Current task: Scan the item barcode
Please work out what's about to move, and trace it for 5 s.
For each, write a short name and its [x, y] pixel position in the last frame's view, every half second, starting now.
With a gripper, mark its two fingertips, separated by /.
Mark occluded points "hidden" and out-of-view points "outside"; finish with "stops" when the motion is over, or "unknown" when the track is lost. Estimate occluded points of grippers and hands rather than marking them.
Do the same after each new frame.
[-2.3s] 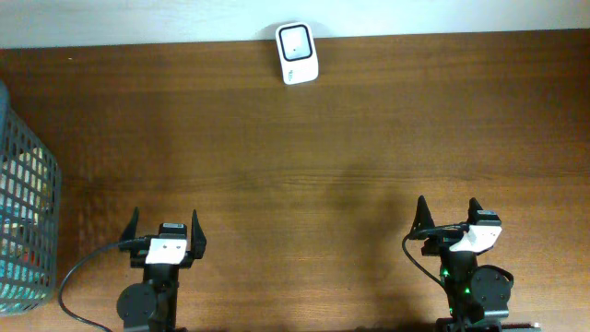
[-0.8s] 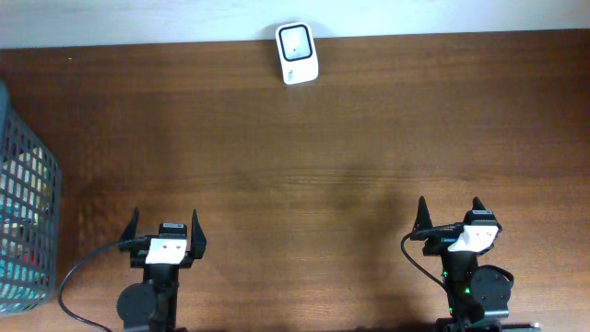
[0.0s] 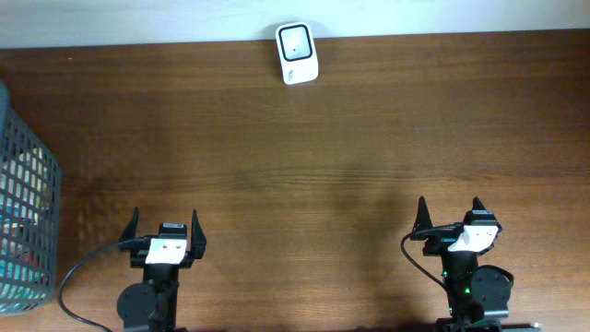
white and yellow snack bag: [20, 184] [20, 184] hidden hidden hidden [20, 184] [20, 184] hidden [190, 121] [301, 184] [301, 184]
robot's left gripper: [137, 209]/[190, 212] [122, 197]/[181, 198] [80, 71]/[147, 86] outside outside outside/[6, 186] [15, 205]/[15, 205] outside [212, 124]/[212, 124] [256, 152]/[291, 163] outside/[53, 64]

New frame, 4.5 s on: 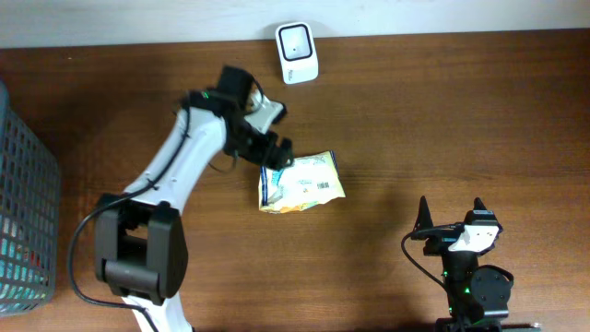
orange spaghetti packet: hidden hidden hidden hidden hidden hidden hidden [59, 96] [156, 150] [214, 183] [214, 183]
robot's left gripper: [256, 152]/[291, 163] outside/[53, 64] outside outside outside outside outside outside [195, 159]/[209, 155] outside outside

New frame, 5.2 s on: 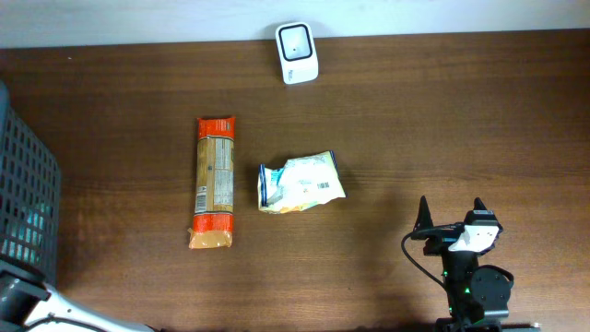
teal wipes packet: [21, 232] [18, 224] hidden [373, 166] [373, 170] [372, 176] [372, 181] stops
robot's left gripper: outside/[20, 212] [3, 211]/[3, 211] [1, 87]/[1, 87] [355, 110]/[355, 110] [360, 129]/[385, 141] outside outside outside outside outside [180, 156]/[180, 156]

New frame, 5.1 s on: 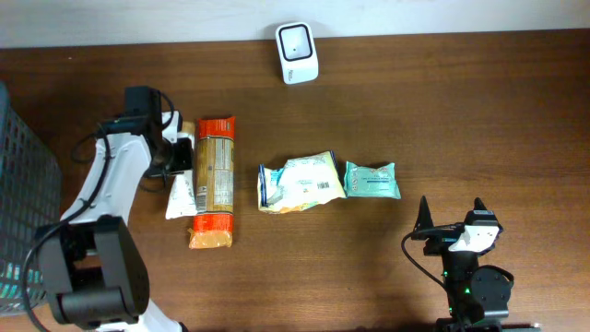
small teal tissue pack: hidden hidden hidden hidden hidden [128, 93] [273, 133] [368, 201] [367, 214] stops
robot's left gripper: [181, 166]/[181, 166] [61, 83]/[119, 72] outside outside/[15, 260] outside outside [304, 114]/[304, 114] [319, 133]/[349, 149] outside outside/[6, 227] outside/[2, 223]

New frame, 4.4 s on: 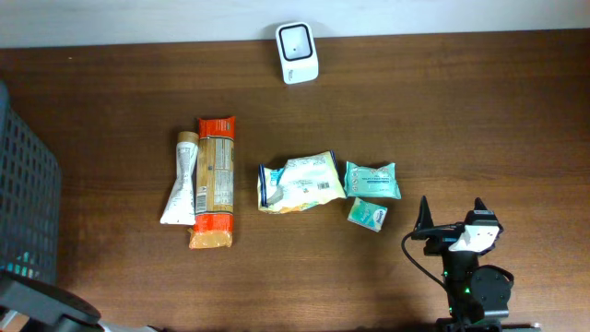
small teal tissue pack: [18, 270] hidden hidden hidden [88, 77] [138, 104] [221, 148] [254, 165] stops
robot's left gripper: outside outside/[0, 223] outside/[7, 235] [8, 265]/[8, 265] outside [237, 97]/[237, 97] [226, 140]/[266, 143] [133, 122]/[199, 126] [138, 228]/[193, 218] [126, 229]/[183, 221] [140, 212]/[193, 218]

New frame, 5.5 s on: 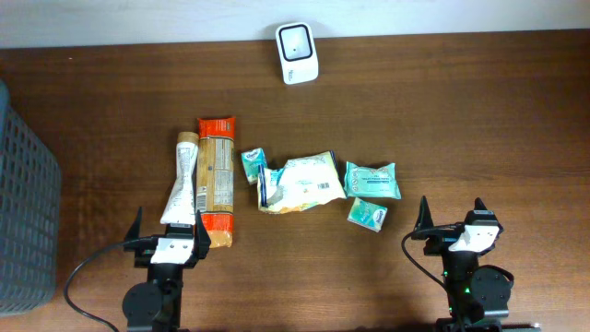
white and yellow snack bag: [301, 184] [301, 184] [301, 184] [301, 184] [301, 184] [301, 184] [301, 184] [296, 183] [287, 181] stops
small teal tissue pack: [367, 214] [367, 214] [367, 214] [367, 214] [367, 214] [367, 214] hidden hidden [325, 221] [328, 244] [338, 244]
robot's right gripper: [424, 198]/[474, 199] [425, 197]/[474, 198] [425, 197]/[474, 198] [436, 190]/[487, 194] [422, 154]/[476, 145] [382, 171]/[412, 172] [337, 218]/[351, 206] [362, 220]/[365, 217] [308, 214]/[308, 214] [341, 239]/[353, 242] [350, 229]/[364, 229]

